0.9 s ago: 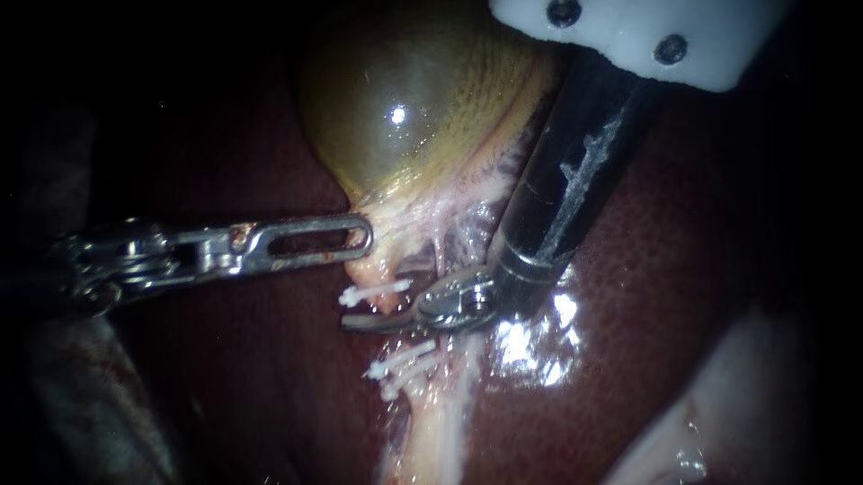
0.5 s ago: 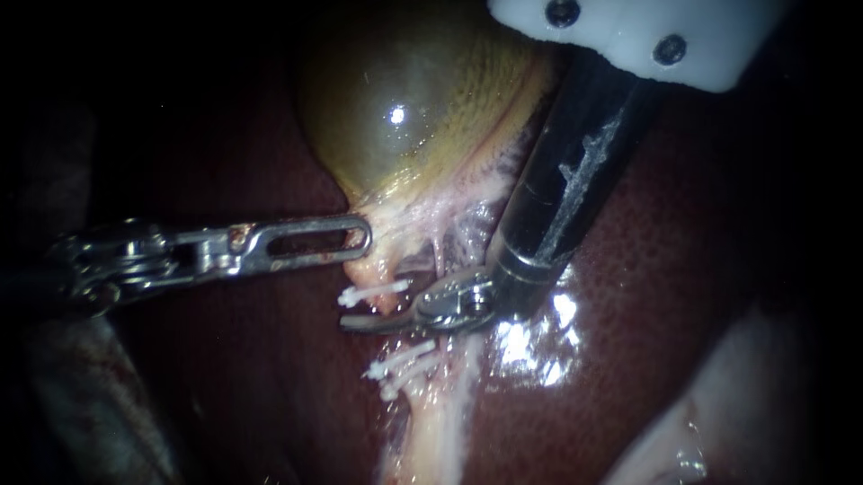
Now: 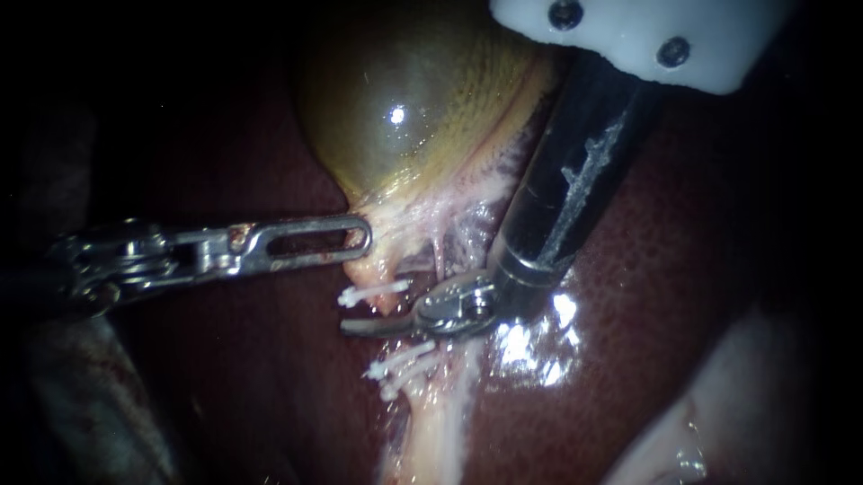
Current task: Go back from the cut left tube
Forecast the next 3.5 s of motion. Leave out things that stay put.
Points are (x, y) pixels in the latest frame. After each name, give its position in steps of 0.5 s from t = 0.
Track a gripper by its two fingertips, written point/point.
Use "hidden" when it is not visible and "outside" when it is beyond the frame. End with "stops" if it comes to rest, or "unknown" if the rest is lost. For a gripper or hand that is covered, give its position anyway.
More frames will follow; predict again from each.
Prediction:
yellow-green gallbladder: (421, 108) (421, 108) (421, 108) (421, 108) (422, 107) (427, 105) (433, 102) (437, 100)
left gripper: (371, 233)/(367, 241) (371, 233)/(367, 241) (371, 232)/(367, 240) (370, 232)/(366, 240) (372, 232)/(368, 240) (384, 235)/(380, 243) (403, 238)/(399, 246) (421, 240)/(417, 248)
right gripper: (341, 323)/(340, 331) (357, 304)/(345, 352) (399, 299)/(389, 351) (446, 288)/(438, 344) (494, 272)/(487, 332) (508, 265)/(502, 326) (516, 261)/(511, 323) (515, 261)/(511, 323)

